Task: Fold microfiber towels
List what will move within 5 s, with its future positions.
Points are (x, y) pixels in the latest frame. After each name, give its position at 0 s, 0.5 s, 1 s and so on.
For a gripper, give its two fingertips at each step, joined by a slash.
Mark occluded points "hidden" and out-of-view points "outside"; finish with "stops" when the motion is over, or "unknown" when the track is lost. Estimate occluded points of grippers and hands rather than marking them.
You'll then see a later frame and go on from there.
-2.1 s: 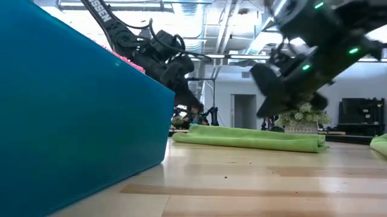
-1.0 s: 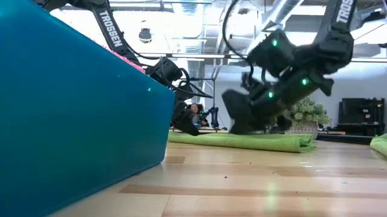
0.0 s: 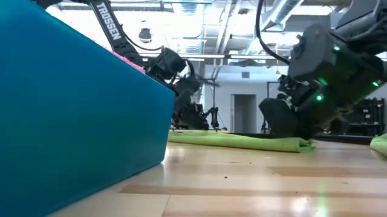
green microfiber towel: (241, 141) (241, 141) (241, 141) (237, 141) (236, 141) (236, 141) (237, 141) (238, 141) (237, 141) (235, 140) (233, 140)
robot's left gripper: (208, 128)/(208, 128) (208, 116)/(208, 116) (191, 130)/(191, 130) (184, 142)/(184, 142) (184, 142)/(184, 142) (187, 120)/(187, 120) (204, 101)/(204, 101) (217, 130)/(217, 130) (206, 147)/(206, 147) (197, 143)/(197, 143) (191, 115)/(191, 115)
robot's right gripper: (274, 144)/(275, 144) (268, 110)/(268, 110) (257, 145)/(258, 145) (233, 107)/(234, 108) (225, 151)/(226, 151) (246, 118)/(246, 118) (275, 150)/(275, 151) (275, 131)/(275, 131) (262, 120)/(263, 121) (275, 144)/(275, 144) (266, 121)/(267, 121)

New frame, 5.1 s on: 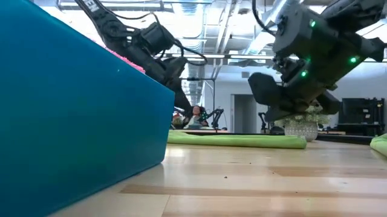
green microfiber towel: (232, 140) (232, 140) (231, 140) (230, 140) (225, 140) (223, 140) stops
robot's left gripper: (190, 110)/(190, 110) (157, 140)/(157, 140) (169, 121)/(169, 121) (179, 120)/(179, 120) (172, 141)/(172, 141) (193, 87)/(193, 87) (208, 116)/(208, 116) (211, 138)/(211, 138) (215, 135)/(215, 135) stops
robot's right gripper: (266, 119)/(267, 120) (273, 142)/(274, 142) (260, 113)/(261, 113) (284, 139)/(284, 139) (294, 132)/(295, 132) (298, 112)/(300, 113) (283, 118)/(300, 126) (280, 125)/(294, 132) (281, 111)/(294, 118) (273, 129)/(296, 140) (271, 143)/(292, 149)

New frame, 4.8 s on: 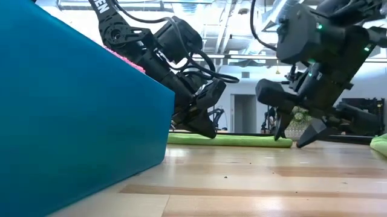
green microfiber towel: (222, 140) (220, 140) (220, 139) (215, 134) (200, 127) (191, 128) (184, 132) (180, 134) stops
robot's left gripper: (215, 136)/(215, 136) (217, 136)/(217, 136) (204, 103)/(204, 103) (184, 105)/(184, 105) (148, 70)/(148, 70) (125, 84)/(125, 84) (122, 86)/(122, 86) (123, 85)/(123, 85) (119, 96)/(119, 96) (129, 121)/(136, 112) (131, 143)/(147, 128)
robot's right gripper: (274, 139)/(297, 147) (281, 147)/(287, 149) (283, 138)/(284, 138) (256, 110)/(257, 111) (206, 91)/(207, 92) (170, 98)/(172, 99) (162, 114)/(164, 115) (152, 107)/(166, 116) (174, 85)/(189, 91) (187, 66)/(201, 74) (199, 50)/(212, 58)

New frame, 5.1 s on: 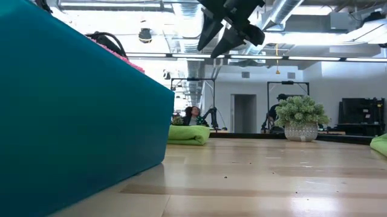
robot's left gripper: (136, 140)/(150, 124) (142, 136)/(152, 125) (146, 132)/(148, 130) (171, 103)/(171, 103) (163, 130)/(163, 130) (160, 126)/(160, 126) (161, 129)/(165, 126) (157, 132)/(169, 119) (156, 127)/(168, 113) (147, 106)/(158, 90) (172, 98)/(178, 90)
robot's right gripper: (199, 50)/(213, 58) (203, 55)/(215, 61) (206, 56)/(216, 61) (209, 57)/(219, 62) (214, 60)/(223, 64) (214, 60)/(223, 64) (202, 71)/(213, 76) (194, 86)/(203, 94) (190, 125)/(196, 129) (193, 134)/(199, 137) (184, 116)/(190, 121)

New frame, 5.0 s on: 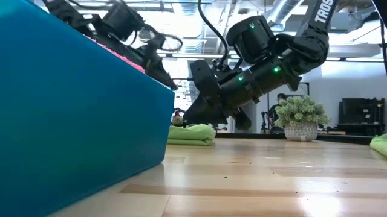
robot's left gripper: (172, 98)/(178, 90) (174, 130)/(174, 129) (167, 136)/(167, 136) (168, 133)/(168, 133) (167, 104)/(167, 104) (153, 141)/(153, 141) (155, 137)/(155, 137) (169, 107)/(169, 107) (171, 139)/(171, 139) stops
robot's right gripper: (184, 116)/(190, 121) (192, 124)/(197, 126) (184, 106)/(188, 109) (188, 140)/(191, 141) (186, 135)/(190, 137) (180, 121)/(184, 123) (194, 135)/(198, 136) (189, 110)/(193, 112) (207, 124)/(211, 126) (201, 130)/(217, 145) (186, 135)/(199, 146)

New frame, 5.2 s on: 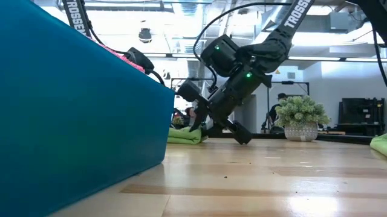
green microfiber towel: (178, 135) (166, 112) (120, 38) (39, 3) (51, 3) (67, 21) (73, 31) (79, 39) hidden hidden hidden
robot's left gripper: (169, 140)/(169, 140) (155, 96)/(155, 96) (121, 49)/(121, 49) (99, 39)/(99, 39) (92, 32)/(92, 32) (87, 27)/(87, 27) (87, 27)/(87, 27) (84, 34)/(84, 34) (85, 38)/(85, 38) (82, 42)/(82, 42) (83, 44)/(83, 44)
robot's right gripper: (189, 138)/(194, 142) (181, 108)/(182, 109) (142, 13)/(143, 15) outside outside outside/(72, 9) (79, 2)/(117, 31) outside (20, 41)/(44, 51) outside/(9, 116) outside/(6, 22)

